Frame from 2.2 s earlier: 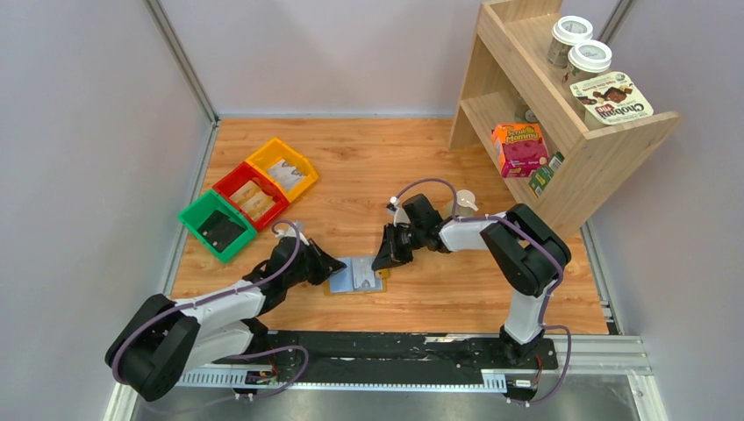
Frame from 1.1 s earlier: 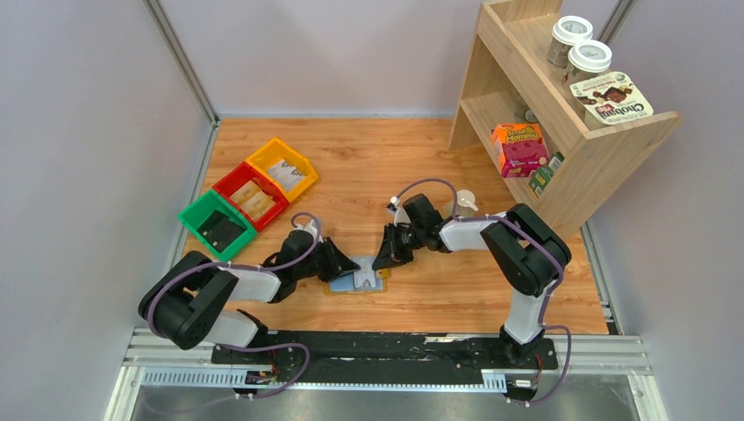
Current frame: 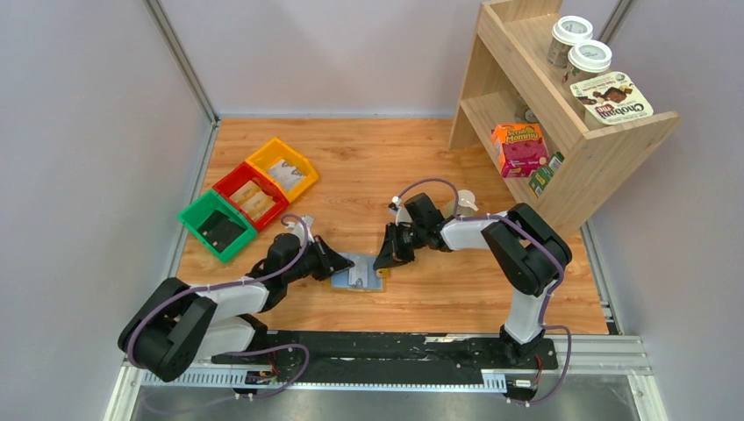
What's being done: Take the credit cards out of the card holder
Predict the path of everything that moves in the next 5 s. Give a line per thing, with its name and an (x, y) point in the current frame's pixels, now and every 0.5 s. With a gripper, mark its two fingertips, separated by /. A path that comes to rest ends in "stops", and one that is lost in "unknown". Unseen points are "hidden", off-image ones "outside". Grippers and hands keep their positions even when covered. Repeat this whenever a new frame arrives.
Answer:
silver credit card: (358, 271) (340, 261) (328, 224) (331, 199) (335, 196) (358, 212) (379, 237) (380, 250) (368, 242) (333, 213) (298, 184)
robot's left gripper: (353, 263)/(353, 263) (334, 253)/(334, 253) (318, 217)/(318, 217) (322, 195)/(322, 195) (325, 194)/(325, 193) (324, 212)/(339, 213) (347, 219)/(360, 235) (368, 240)/(370, 247) (364, 242)/(364, 242) (315, 206)/(315, 206) (274, 171)/(274, 171)
robot's right gripper: (374, 267)/(376, 267) (377, 261)/(378, 261) (355, 212)/(370, 214) (342, 204)/(349, 209) (340, 198)/(340, 198) (374, 210)/(374, 210) (390, 246)/(390, 246) (389, 252)/(389, 252) (387, 257)/(386, 245) (389, 240)/(404, 217) (398, 239)/(420, 220)

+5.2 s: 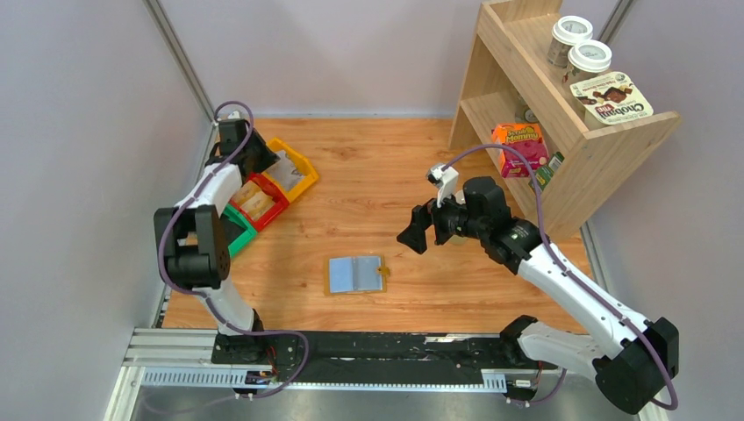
robot's left gripper: (277, 158)/(277, 158) (272, 168)/(286, 157) (288, 163)/(305, 158) (333, 260)/(345, 258) (336, 275)/(347, 272) (346, 275)/(353, 273) (332, 274)/(343, 271) (326, 279)/(339, 276) (336, 278)/(343, 276) (339, 279)/(346, 277) (327, 278)/(341, 273)
robot's right gripper: (398, 238)/(420, 219) (398, 238)/(420, 220) (381, 254)/(402, 238) (359, 284)/(372, 276) (362, 284)/(379, 277) (366, 277)/(386, 270) (359, 278)/(377, 272) (360, 277)/(379, 270) (358, 276)/(376, 270) (343, 277)/(357, 271) (357, 263)/(376, 255)

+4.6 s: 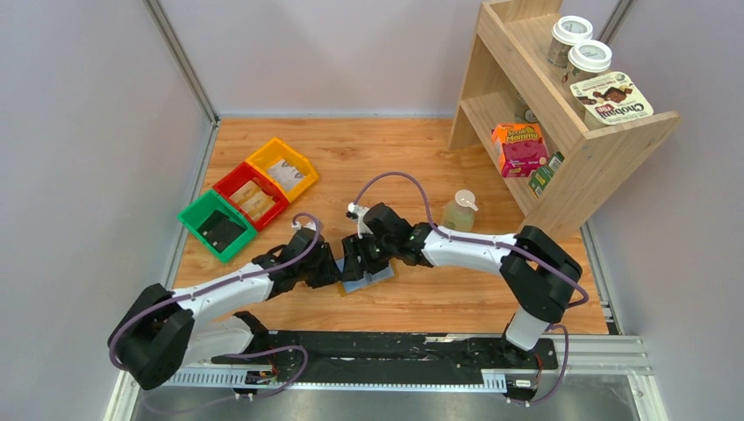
robot's left gripper: (337, 279)/(344, 277) (325, 277)/(343, 270) (332, 280)/(346, 275) (337, 279)/(346, 277) (339, 280)/(347, 277) (341, 280)/(349, 277) (338, 272)/(348, 269) (346, 273)/(351, 272) (351, 272)/(352, 271) (344, 271)/(348, 270) (347, 265)/(351, 263)
robot's right gripper: (343, 278)/(357, 271) (362, 265)/(380, 258) (371, 275)/(391, 267) (372, 275)/(388, 268) (367, 275)/(386, 267) (359, 267)/(377, 258) (382, 258)/(400, 252) (360, 256)/(372, 252) (365, 264)/(372, 263) stops

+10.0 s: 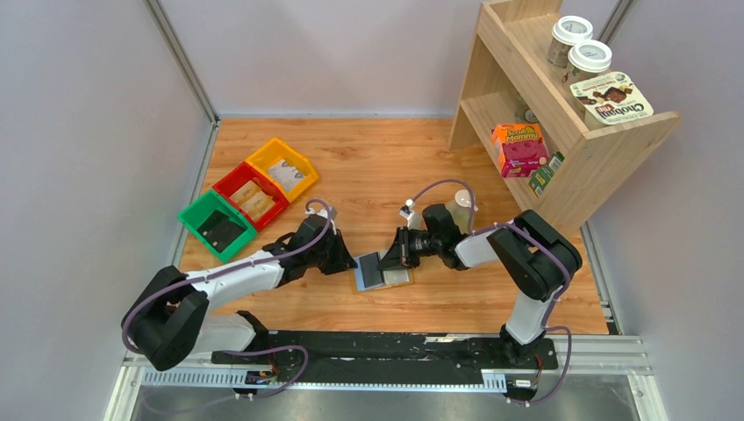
black credit card: (371, 270) (372, 270) (373, 270) (375, 269) (376, 268) (380, 268) (386, 264) (402, 251) (381, 246) (371, 241) (361, 239)
robot's left gripper: (355, 266)/(357, 265) (363, 269)/(363, 269) (363, 269)/(363, 269) (364, 269)/(364, 269) (365, 269)/(365, 269) (365, 269)/(365, 269) (365, 269)/(365, 269) (354, 261)/(360, 260) (336, 232)/(360, 222) (343, 243)/(361, 232) (355, 233)/(355, 233)
robot's right gripper: (377, 267)/(377, 267) (378, 267)/(378, 268) (379, 267)/(379, 267) (381, 265)/(381, 265) (385, 263)/(385, 263) (385, 264)/(387, 265) (391, 260)/(391, 260) (408, 246)/(408, 246) (388, 249)/(388, 249) (371, 246)/(371, 246) (364, 253)/(369, 245)

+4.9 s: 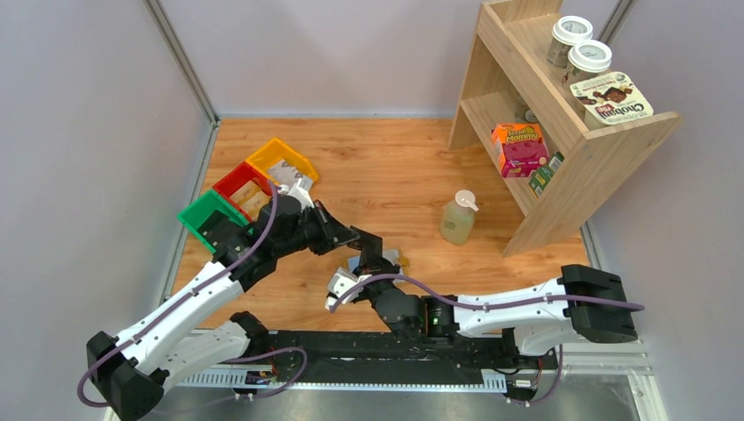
black credit card: (366, 242) (319, 216) (244, 215) (226, 228) stops
robot's left gripper: (356, 234)/(356, 234) (319, 217)/(319, 217) (238, 207)/(238, 207) (212, 231)/(212, 231) (221, 221)/(222, 221) (198, 225)/(216, 205) (262, 211)/(284, 199) (344, 252)/(360, 249) (349, 271)/(364, 270) stops
robot's right gripper: (365, 250)/(366, 249) (382, 234)/(412, 211) (393, 239)/(422, 224) (392, 248)/(419, 233) (392, 247)/(418, 231) (393, 248)/(420, 233) (392, 247)/(413, 237) (390, 274)/(403, 269) (390, 275)/(402, 272) (391, 276)/(402, 273) (382, 271)/(391, 268)

